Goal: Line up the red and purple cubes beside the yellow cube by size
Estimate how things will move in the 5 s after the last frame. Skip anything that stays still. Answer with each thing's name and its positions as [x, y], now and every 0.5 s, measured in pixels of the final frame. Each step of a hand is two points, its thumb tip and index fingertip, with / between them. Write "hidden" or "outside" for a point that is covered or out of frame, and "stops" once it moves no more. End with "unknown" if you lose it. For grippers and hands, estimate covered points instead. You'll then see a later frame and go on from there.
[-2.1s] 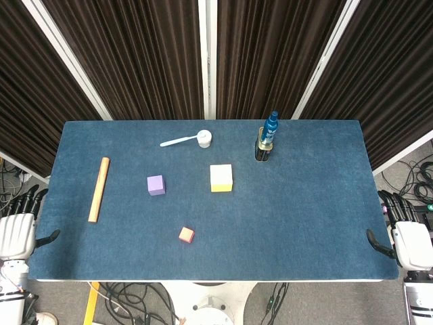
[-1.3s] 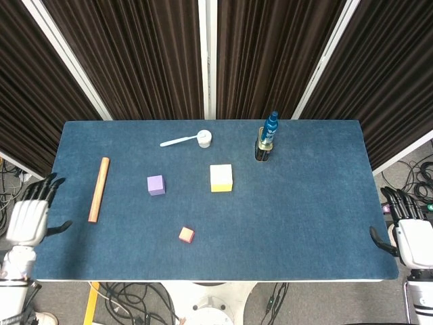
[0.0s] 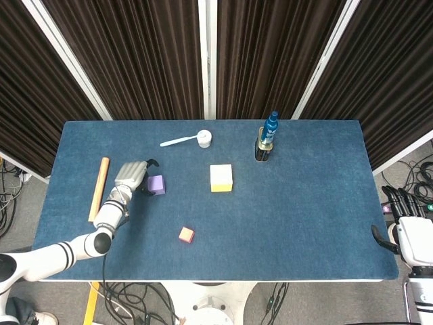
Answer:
purple cube: [156, 185] [156, 185] [168, 188] [186, 189] [193, 181] [194, 180] stops
left robot hand: [154, 193]/[158, 166] [154, 196]/[156, 174] [165, 197]/[168, 178] [183, 198]/[186, 178] [190, 189]/[193, 170] [192, 189]/[195, 169] [195, 189]/[199, 169] [196, 188]/[201, 162] [200, 189]/[205, 161] [180, 182]/[188, 151] [184, 182]/[191, 151]
right robot hand: [373, 226]/[383, 188] [373, 227]/[384, 188] [371, 228]/[381, 188] [374, 228]/[383, 189] [377, 228]/[387, 189] [381, 229]/[392, 189] [385, 229]/[396, 190] [388, 230]/[400, 192] [388, 230]/[401, 192] [386, 230]/[397, 191] [384, 228]/[394, 189]

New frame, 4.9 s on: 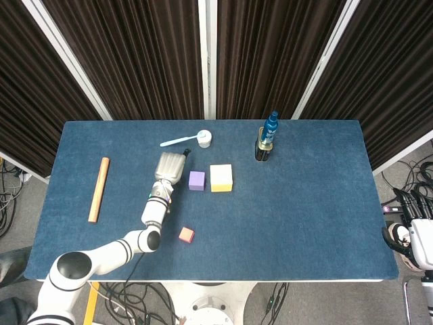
purple cube: [197, 181] [202, 180] [205, 180] stops
red cube: [187, 235] [187, 235] [187, 235] [187, 235] [187, 235] [187, 235] [186, 234] [186, 233] [177, 210] [177, 184] [188, 182]
left robot hand: [183, 182]/[189, 151] [194, 183]/[201, 151] [197, 183]/[206, 150] [191, 182]/[202, 148] [182, 204]/[192, 175] [174, 239]/[189, 210] [178, 245]/[191, 221] [180, 244]/[190, 224] [173, 220]/[181, 203] [175, 192]/[179, 176] [186, 189]/[189, 173]
right robot hand: [384, 228]/[394, 190] [386, 228]/[398, 189] [388, 228]/[399, 189] [387, 227]/[398, 188] [375, 226]/[383, 187] [375, 227]/[383, 188] [375, 227]/[383, 188] [374, 227]/[382, 188] [373, 227]/[381, 188] [373, 227]/[381, 188] [378, 228]/[386, 189]

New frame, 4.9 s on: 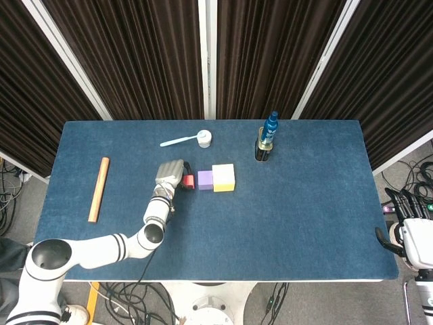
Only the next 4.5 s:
left robot hand: [186, 189]/[189, 173] [186, 189]/[189, 173] [187, 190]/[191, 164] [184, 191]/[190, 158] [177, 187]/[183, 154] [179, 186]/[184, 151] [186, 187]/[189, 151] [188, 187]/[192, 152] [175, 180]/[175, 141] [111, 186]/[105, 145]
right robot hand: [378, 228]/[386, 189] [379, 229]/[388, 190] [381, 229]/[390, 190] [381, 229]/[391, 190] [380, 229]/[391, 189] [381, 229]/[392, 189] [383, 229]/[393, 190] [385, 229]/[395, 190] [382, 228]/[392, 189] [376, 226]/[385, 187]

